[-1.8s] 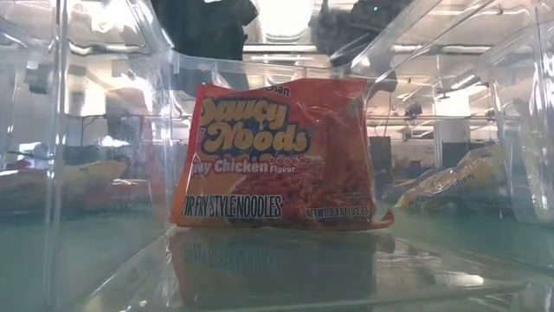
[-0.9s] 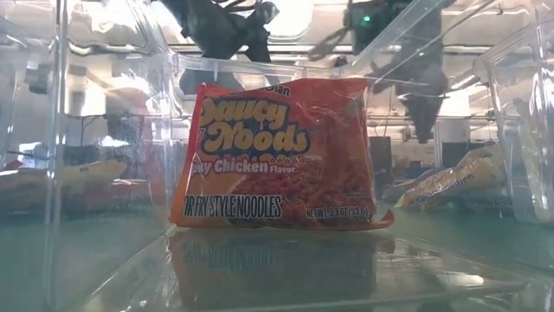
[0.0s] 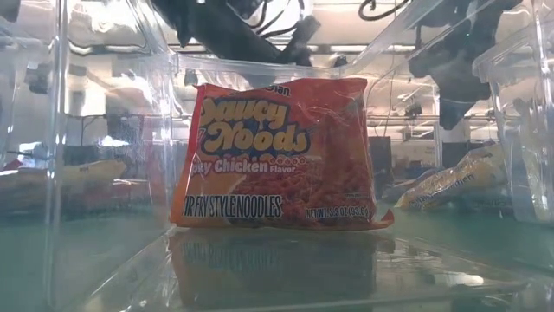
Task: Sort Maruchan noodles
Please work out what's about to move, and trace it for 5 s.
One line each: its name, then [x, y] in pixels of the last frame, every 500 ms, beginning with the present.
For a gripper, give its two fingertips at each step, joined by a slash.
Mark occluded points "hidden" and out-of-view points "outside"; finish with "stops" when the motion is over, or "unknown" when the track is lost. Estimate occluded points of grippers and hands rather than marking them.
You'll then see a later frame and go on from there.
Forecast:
yellow ramen packet: [461, 180] [461, 180] [461, 180] [461, 180] [448, 183] [420, 192] [413, 192] [398, 192] [385, 192] stops
left gripper: [183, 45]/[270, 85] [191, 56]/[272, 86] [204, 75]/[268, 92] [216, 95]/[264, 100] [216, 101]/[264, 105] [217, 109]/[265, 113] [221, 132]/[269, 132] [221, 140]/[273, 140] [221, 144]/[273, 144] [220, 146]/[272, 146] [216, 139]/[268, 139]
right gripper: [444, 128]/[453, 128] [480, 136]/[488, 136] [485, 146]/[494, 144] [476, 147]/[485, 147] [472, 156]/[503, 156] [409, 171]/[489, 172] [391, 174]/[475, 174] [368, 178]/[448, 184] [344, 178]/[420, 183] [334, 181]/[403, 182] [338, 182]/[407, 182]

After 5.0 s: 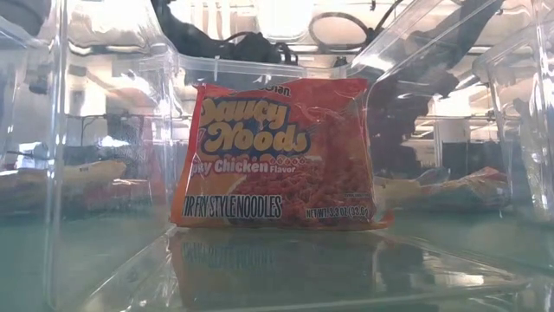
left gripper: [216, 139]/[268, 139] [213, 136]/[265, 136] [213, 135]/[265, 135] [215, 137]/[267, 137] [216, 139]/[268, 139] [215, 159]/[267, 159] [210, 172]/[262, 172] [208, 178]/[260, 178] [208, 178]/[260, 178] [208, 178]/[260, 178] [209, 171]/[261, 171]
right gripper: [338, 182]/[407, 182] [341, 182]/[407, 182] [338, 182]/[401, 183] [331, 183]/[391, 184] [325, 184]/[381, 185] [316, 184]/[374, 185] [318, 186]/[378, 186] [321, 187]/[381, 187] [324, 190]/[381, 190] [338, 193]/[383, 193] [348, 195]/[382, 195]

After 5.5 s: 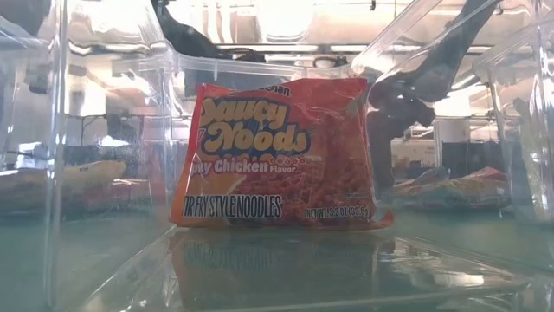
yellow ramen packet: hidden hidden [353, 36] hidden hidden hidden [551, 113] [548, 129] [544, 150] stops
left gripper: [212, 160]/[264, 160] [216, 152]/[268, 152] [216, 152]/[268, 152] [216, 144]/[268, 144] [216, 133]/[268, 133] [216, 130]/[268, 130] [216, 130]/[268, 130] [216, 130]/[268, 130] [216, 130]/[268, 130] [216, 127]/[268, 127] [216, 108]/[268, 108]
right gripper: [351, 195]/[377, 195] [342, 147]/[359, 147] [357, 36]/[379, 35] outside outside outside outside outside outside [472, 36]/[493, 33] [436, 64]/[449, 61]

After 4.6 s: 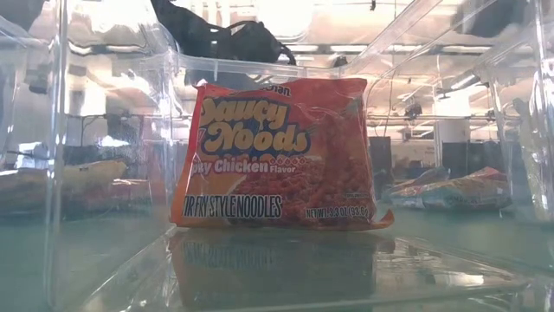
left gripper: [216, 126]/[268, 126] [216, 104]/[268, 104] [216, 108]/[264, 108] [212, 117]/[255, 117] [208, 115]/[243, 115] [208, 113]/[238, 113] [208, 113]/[238, 113] [208, 113]/[238, 113] [208, 113]/[238, 113] [208, 113]/[238, 113] [208, 104]/[241, 104]
right gripper: [472, 36]/[493, 33] [428, 71]/[438, 68] [360, 106]/[372, 104] [351, 130]/[374, 130] [331, 131]/[380, 129] [317, 124]/[359, 121] [312, 121]/[345, 121] [312, 121]/[343, 121] [317, 121]/[348, 121] [325, 121]/[355, 121] [333, 123]/[372, 126]

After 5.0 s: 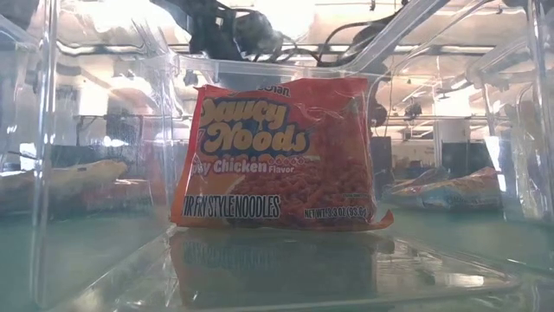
left gripper: [208, 104]/[241, 104] [207, 101]/[242, 101] [205, 101]/[244, 101] [201, 109]/[246, 109] [191, 140]/[242, 140] [196, 164]/[243, 164] [199, 175]/[247, 175] stops
right gripper: [333, 123]/[372, 126] [325, 117]/[361, 118] [320, 111]/[355, 111] [321, 113]/[356, 113] [325, 133]/[360, 133] [325, 145]/[364, 145] [326, 164]/[370, 164] [329, 185]/[376, 185] [329, 191]/[361, 191] [329, 191]/[350, 191] [329, 191]/[347, 191]

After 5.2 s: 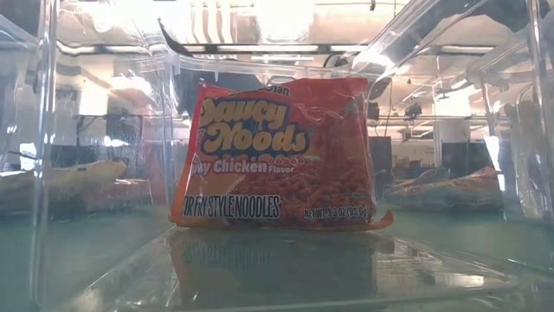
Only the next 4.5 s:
orange Saucy Noods packet: hidden hidden [313, 62] [339, 2] [321, 16] [303, 31] [302, 54] [308, 96] [304, 135] [303, 137]
orange Saucy Noods packet: [279, 156] [279, 156] [279, 156] [279, 156] [279, 156] [279, 156] [287, 157] [298, 159] stops
clear plastic bin: [283, 160] [283, 160] [283, 160] [283, 160] [284, 160] [285, 160] [297, 160] [313, 160] stops
left gripper: [199, 173]/[247, 173] [190, 134]/[234, 134] [190, 130]/[234, 130] [190, 130]/[234, 130] [190, 123]/[228, 121] [190, 116]/[223, 112] [201, 91]/[226, 83] [209, 61]/[226, 51] [195, 57]/[205, 57] [149, 92]/[177, 87]
right gripper: [329, 191]/[346, 191] [325, 156]/[342, 156] [327, 56]/[346, 56] [339, 9]/[360, 22] [322, 5]/[344, 13] [305, 1]/[327, 4] [297, 14]/[317, 13] [298, 41]/[317, 40] [305, 41]/[331, 38] [309, 41]/[332, 37]

